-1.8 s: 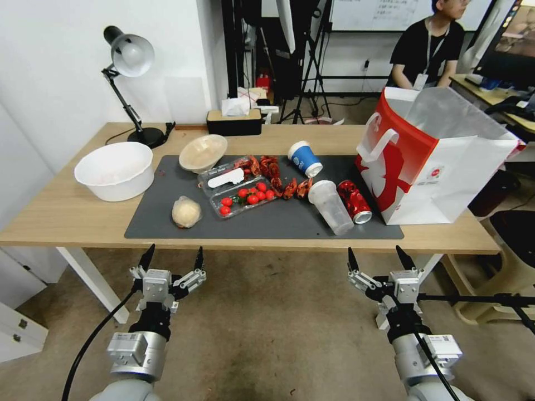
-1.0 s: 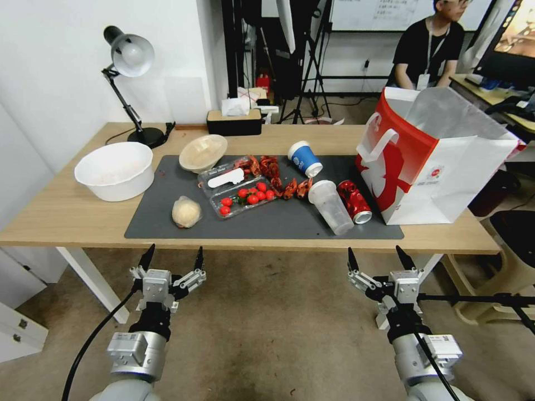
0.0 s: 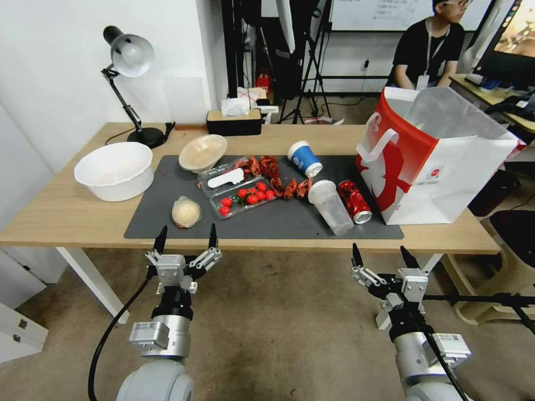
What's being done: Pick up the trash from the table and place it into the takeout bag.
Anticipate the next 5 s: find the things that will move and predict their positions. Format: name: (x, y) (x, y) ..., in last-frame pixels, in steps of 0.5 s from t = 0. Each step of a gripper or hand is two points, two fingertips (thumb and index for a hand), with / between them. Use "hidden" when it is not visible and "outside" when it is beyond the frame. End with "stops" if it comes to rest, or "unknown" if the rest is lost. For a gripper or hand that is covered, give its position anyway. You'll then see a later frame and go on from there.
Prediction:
clear plastic cup: (331, 207) (331, 207) (331, 207) (331, 207) (331, 207) (329, 207) (337, 181) (389, 124) (469, 74) hidden hidden
robot's left gripper: (168, 227)/(214, 225) (168, 228)/(214, 226) (165, 232)/(211, 233) (158, 236)/(204, 235) (154, 241)/(200, 239) (154, 242)/(200, 241) (153, 242)/(200, 240) (154, 241)/(200, 240) (154, 242)/(200, 240) (150, 242)/(196, 239) (149, 240)/(196, 236)
robot's right gripper: (399, 245)/(353, 243) (402, 246)/(356, 243) (387, 212)/(345, 220) (354, 186)/(321, 190) (349, 193)/(315, 197) (341, 203)/(312, 206) (333, 196)/(319, 197) (385, 106)/(382, 106) (470, 68)/(470, 68) (476, 97)/(449, 95) (482, 107)/(435, 103)

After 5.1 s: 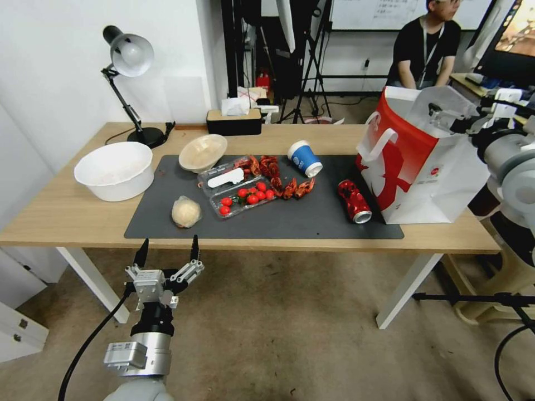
robot's left gripper: (149, 240)/(196, 236) (146, 240)/(193, 236) (149, 242)/(195, 238) (157, 249)/(202, 247) (160, 258)/(204, 256) stops
robot's right gripper: (482, 105)/(435, 101) (464, 100)/(416, 99) (443, 162)/(395, 162) (431, 230)/(386, 228) (427, 252)/(385, 249) (421, 254)/(380, 251) (409, 240)/(369, 238) (394, 206)/(353, 208) (393, 191)/(353, 193) (386, 195)/(350, 197) (373, 206)/(340, 205)

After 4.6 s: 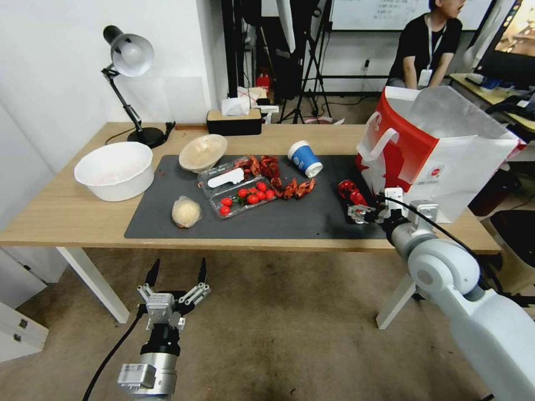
crushed red soda can: (354, 201) (354, 191) (354, 182) (366, 159) (428, 86) (430, 114) hidden hidden hidden hidden hidden
robot's right gripper: (382, 197)/(347, 198) (372, 207)/(340, 206) (364, 211)/(346, 210) (366, 173)/(346, 177) (428, 98)/(401, 100) (486, 90)/(454, 88) (484, 94)/(433, 90) (453, 105)/(405, 104) (423, 130)/(379, 132) (411, 192)/(367, 197) (405, 247)/(366, 247)

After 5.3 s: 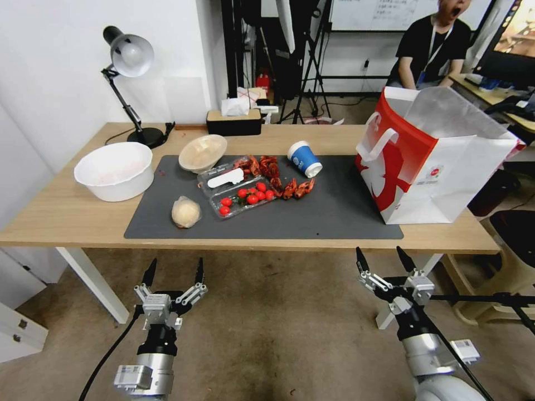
blue paper cup: (305, 159) (305, 159) (305, 159) (305, 159) (305, 159) (305, 159) (305, 159) (305, 158) (305, 157) (307, 152) (314, 137)
robot's right gripper: (403, 250)/(363, 251) (375, 223)/(337, 227) (353, 208)/(315, 213) (338, 185)/(303, 192) (331, 170)/(298, 177) (329, 160)/(298, 169) (324, 161)/(296, 170) (326, 157)/(299, 166) (320, 157)/(296, 165) (316, 157)/(304, 161) (311, 156)/(310, 156)

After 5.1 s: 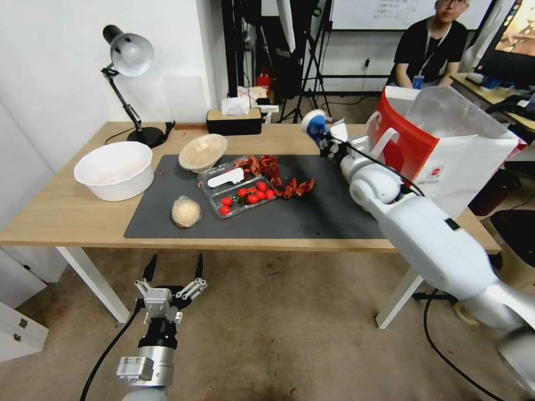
blue paper cup: (318, 129) (389, 88) (431, 63) hidden hidden hidden hidden hidden hidden hidden hidden
robot's left gripper: (159, 256)/(202, 255) (160, 255)/(203, 255) (164, 255)/(207, 255) (164, 256)/(207, 256) (164, 256)/(207, 256) (164, 255)/(207, 255) (162, 255)/(206, 255) (161, 257)/(204, 257) (161, 259)/(205, 258) (163, 258)/(206, 258) (160, 242)/(203, 242)
robot's right gripper: (312, 153)/(311, 153) (371, 91)/(369, 91) (465, 74)/(462, 74) (479, 95)/(447, 95) (483, 99)/(431, 100) (477, 94)/(423, 95) (447, 111)/(399, 109) (413, 185)/(369, 184) (414, 238)/(372, 234) (405, 264)/(366, 262) (405, 261)/(366, 259)

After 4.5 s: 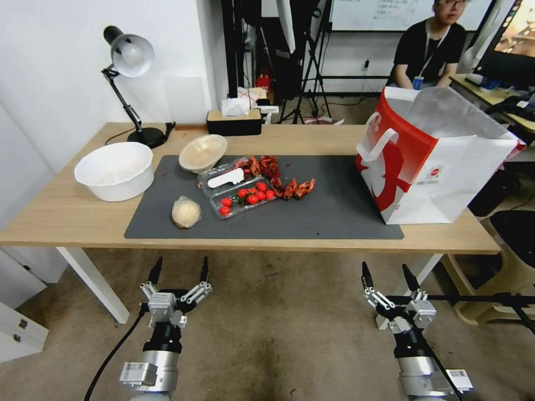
plastic-wrapped bun: (186, 212) (186, 212) (186, 212) (186, 212) (186, 212) (185, 209) (183, 206) (198, 181) (213, 156) (248, 129) (315, 104)
human hand on the left: outside outside outside outside (361, 73)/(357, 76) (306, 84)/(300, 86) (250, 96)/(242, 95) (344, 66)/(341, 69) (437, 36)/(439, 43) (493, 18)/(498, 27) outside
human hand on the right: outside outside outside outside (398, 67)/(397, 74) (397, 76)/(399, 82) (396, 85)/(400, 89) (407, 86)/(411, 89) (418, 86)/(422, 89) (425, 86)/(429, 89) outside
robot's left gripper: (163, 258)/(206, 258) (160, 242)/(203, 242) (170, 192)/(207, 197) (169, 198)/(203, 201) (167, 206)/(200, 207) (165, 208)/(198, 209) (176, 205)/(193, 205) (181, 190)/(184, 190) (194, 164)/(197, 164) (244, 124)/(246, 125) (325, 99)/(328, 100)
robot's right gripper: (405, 264)/(366, 262) (405, 261)/(366, 259) (407, 259)/(367, 256) (402, 255)/(363, 254) (397, 251)/(359, 251) (392, 252)/(354, 252) (388, 253)/(351, 254) (385, 255)/(348, 256) (385, 251)/(346, 253) (392, 246)/(352, 248) (396, 250)/(356, 251)

